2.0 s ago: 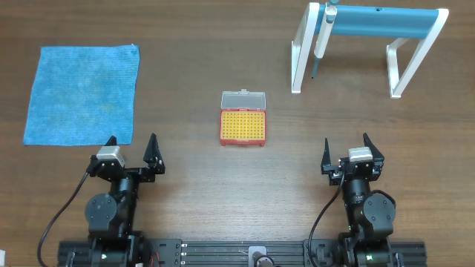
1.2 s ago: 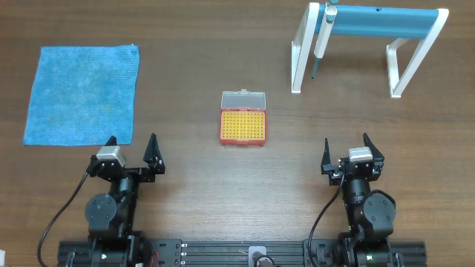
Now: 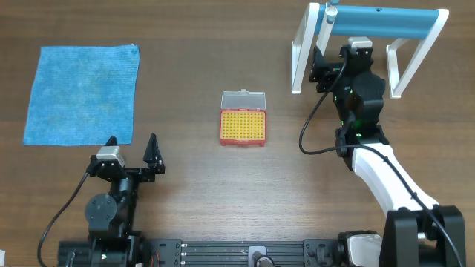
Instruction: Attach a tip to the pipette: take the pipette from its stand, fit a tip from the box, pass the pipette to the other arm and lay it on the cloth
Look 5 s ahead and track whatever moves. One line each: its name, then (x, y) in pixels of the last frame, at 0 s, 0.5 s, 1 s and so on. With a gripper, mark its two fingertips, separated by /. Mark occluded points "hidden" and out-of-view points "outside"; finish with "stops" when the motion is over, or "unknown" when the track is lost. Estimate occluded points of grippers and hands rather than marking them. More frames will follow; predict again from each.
white and blue pipette: (324, 36) (324, 36) (324, 36) (324, 36) (335, 33) (319, 47) (272, 88) (255, 94) (250, 99) (248, 97) (246, 96)
robot's right gripper: (318, 48)/(349, 49) (315, 45)/(345, 46) (317, 42)/(347, 44) (317, 38)/(346, 39) (328, 37)/(332, 37) (333, 34)/(338, 34) (258, 79)/(262, 76) (242, 95)/(245, 93) (237, 98)/(241, 95) stops

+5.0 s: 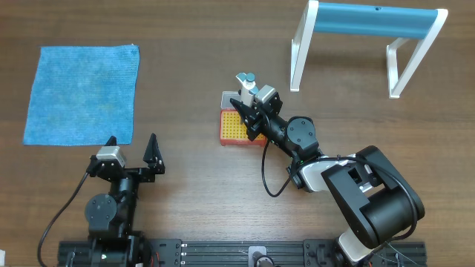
white and blue pipette: (246, 96) (241, 96) (244, 91) (246, 90) (243, 117) (238, 119) (236, 122) (235, 125) (235, 128) (237, 132) (212, 124)
yellow pipette tip: (241, 124) hidden (245, 126) (263, 148) (256, 185) (250, 191) (249, 195) (249, 198) (251, 200) (256, 201) (239, 189)
robot's left gripper: (115, 133)/(152, 132) (115, 133)/(152, 132) (115, 133)/(152, 132) (115, 133)/(152, 132) (152, 138)/(162, 134) (182, 122)/(180, 115) (244, 109)/(239, 124) (242, 90)/(238, 113) (240, 92)/(239, 98) (243, 97)/(243, 98) (224, 94)/(224, 94)
robot's right gripper: (235, 97)/(239, 94) (231, 98)/(235, 95) (231, 88)/(235, 85) (241, 106)/(245, 103) (233, 128)/(237, 127) (227, 133)/(230, 132) (224, 136)/(227, 135) (222, 140)/(225, 139) (222, 141)/(224, 139) (214, 145)/(231, 136) (230, 146)/(250, 143)

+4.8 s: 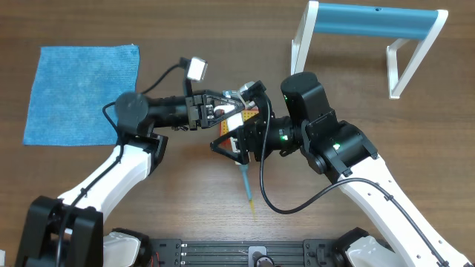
white and blue pipette: (237, 138) (176, 104) (152, 127) (57, 85) (65, 83) (70, 87) (74, 92) (76, 98) (71, 107) stops
yellow pipette tip: (253, 210) (218, 158) (201, 167) (94, 146) hidden hidden hidden hidden (68, 158) stops
robot's left gripper: (245, 100)/(245, 101) (166, 65)/(166, 65) (136, 99)/(137, 95) (39, 43)/(45, 41) (62, 54)/(68, 53) (74, 75)/(80, 74) (75, 75)/(85, 74) (53, 55)/(88, 54) (49, 88)/(103, 88) (102, 212)/(142, 208) (85, 139)/(133, 145)
robot's right gripper: (214, 145)/(231, 136) (237, 139)/(257, 138) (237, 138)/(257, 137) (239, 133)/(260, 135) (235, 119)/(255, 123) (237, 116)/(257, 122) (238, 114)/(259, 121) (235, 106)/(257, 107) (320, 157)/(355, 144) (337, 205)/(370, 193) (336, 204)/(370, 193)

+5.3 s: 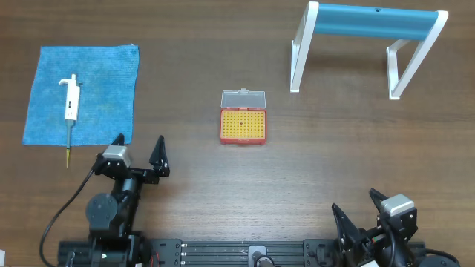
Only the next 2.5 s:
robot's right gripper: (336, 204)/(370, 193) (336, 204)/(370, 193) (350, 127)/(386, 127) (334, 139)/(366, 137) stops

